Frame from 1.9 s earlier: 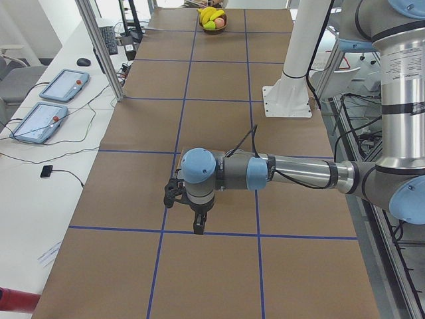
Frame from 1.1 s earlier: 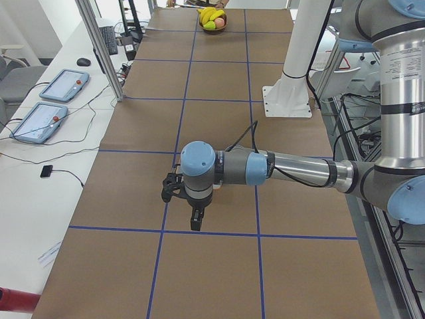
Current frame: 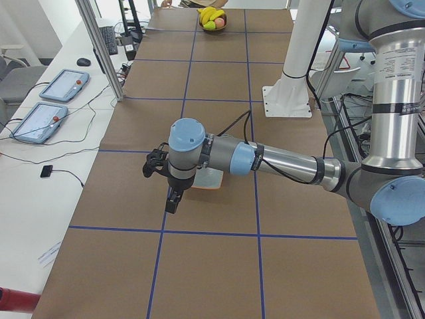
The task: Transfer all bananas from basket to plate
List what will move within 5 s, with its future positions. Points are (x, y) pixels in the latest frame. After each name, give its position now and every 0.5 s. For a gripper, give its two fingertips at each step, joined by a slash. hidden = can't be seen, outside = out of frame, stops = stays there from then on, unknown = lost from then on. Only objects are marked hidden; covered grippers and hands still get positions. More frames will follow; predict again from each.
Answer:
robot's right gripper: outside (206, 6)/(199, 2) (209, 9)/(202, 6) (209, 11)/(203, 8) (210, 12)/(204, 9) (210, 12)/(205, 10) (208, 12)/(205, 11) (207, 12)/(204, 10) stops

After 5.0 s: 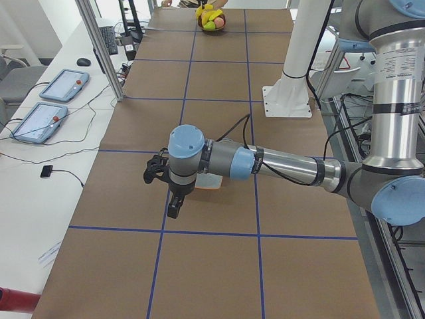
long yellow banana: (203, 9) (203, 8) (198, 8) (193, 8) (188, 9) (186, 17) (183, 25) (181, 33) (181, 35) (181, 37) (185, 40)
robot's left gripper: (175, 214)/(184, 192) (175, 215)/(184, 192) (175, 215)/(184, 192) (174, 213)/(184, 191) (167, 204)/(179, 182) (156, 184)/(167, 163) (159, 152)/(171, 132) (170, 111)/(181, 93) (183, 74)/(190, 56) (201, 61)/(208, 44) (206, 56)/(214, 39)
robot's right gripper: (205, 10)/(202, 8) (204, 7)/(201, 6) (200, 4)/(196, 2) (191, 1)/outside (186, 6)/(185, 4) (180, 16)/(181, 14) (177, 27)/(179, 26) (176, 28)/(178, 28) (176, 30)/(178, 31) (179, 33)/(181, 34) (185, 38)/(187, 39)

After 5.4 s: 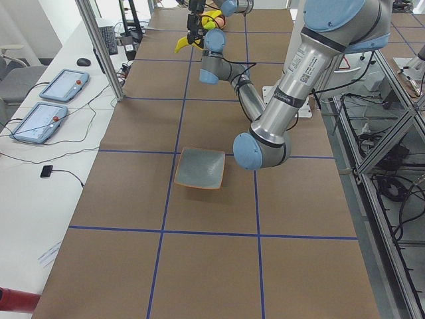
long yellow banana: (189, 43) (190, 42) (192, 42) (193, 44) (194, 48) (195, 62) (198, 91) (200, 120) (201, 144) (199, 158) (197, 170)
robot's left gripper: (205, 55)/(213, 38) (204, 55)/(212, 38) (207, 53)/(214, 38) (209, 50)/(214, 40) (210, 50)/(213, 44) (210, 64)/(212, 57) (213, 96)/(215, 89) (216, 129)/(217, 122) (213, 150)/(214, 144) (209, 164)/(210, 158) (206, 172)/(208, 166)
robot's right gripper: (189, 39)/(190, 40) (191, 38)/(193, 40) (193, 38)/(194, 39) (193, 37)/(195, 39) (193, 33)/(195, 36) (187, 29)/(189, 31) (185, 29)/(186, 27) (186, 22)/(185, 17) (190, 11)/(187, 6) (196, 6)/(192, 1) (202, 5)/outside

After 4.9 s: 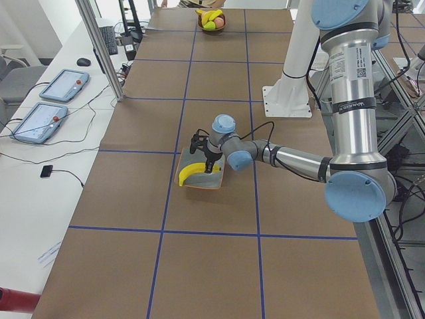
curved yellow banana: (207, 16) (207, 16) (207, 16) (207, 16) (206, 16) (205, 16) (204, 17) (202, 14) (199, 11) (193, 8) (187, 6)
robot's left gripper: (207, 172)/(208, 165) (199, 173)/(205, 159) (190, 162)/(198, 145) (189, 158)/(197, 142) stops
robot's right gripper: (201, 5)/outside (205, 5)/outside (206, 6)/(200, 1) (208, 12)/(200, 8) (212, 15)/(203, 12) (212, 17)/(205, 15) (211, 18)/(205, 16) (208, 18)/(204, 17) (203, 13)/(199, 11) (195, 8)/(192, 5) (186, 6)/(184, 3)

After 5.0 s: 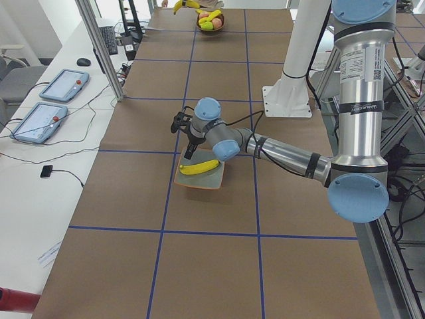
curved yellow banana: (187, 5) (185, 15) (183, 25) (184, 34) (188, 41) (191, 47) (191, 47) (192, 46) (192, 46) (191, 57) (190, 84)
robot's left gripper: (188, 156)/(196, 140) (180, 134)/(186, 117) (182, 94)/(186, 77) (195, 70)/(202, 53) (202, 63)/(209, 46) (204, 60)/(211, 43) (205, 59)/(212, 41) (207, 55)/(212, 43) (209, 53)/(212, 45) (209, 62)/(211, 55) (204, 94)/(206, 86)
robot's right gripper: (185, 6)/(184, 3) (178, 13)/(179, 12) (177, 26)/(179, 25) (183, 33)/(185, 33) (188, 39)/(190, 40) (192, 45)/(194, 46) (192, 43)/(194, 45) (193, 43)/(195, 45) (191, 41)/(193, 43) (188, 36)/(192, 39) (183, 35)/(186, 34)

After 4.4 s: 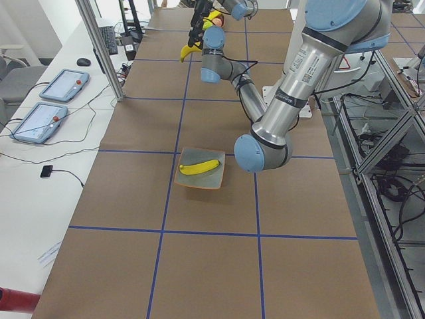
curved yellow banana: (192, 50) (190, 76) (191, 105) (194, 137) (196, 154) (197, 156) (199, 159) (202, 161) stops
robot's left gripper: (209, 57)/(212, 49) (206, 85)/(208, 77) (203, 115)/(204, 108) (204, 146)/(206, 138) (208, 160)/(209, 153) (207, 158)/(209, 151) (207, 156)/(210, 145) (206, 140)/(212, 125) (203, 131)/(209, 116) stops
robot's right gripper: (189, 36)/(193, 40) (184, 36)/(188, 37) (183, 31)/(184, 27) (184, 20)/(183, 15) (185, 15)/(183, 10) (185, 15)/(183, 10) (184, 13)/(183, 8) (190, 6)/(187, 1) (207, 6)/(201, 1) (217, 9)/(209, 4) (218, 14)/(210, 9)

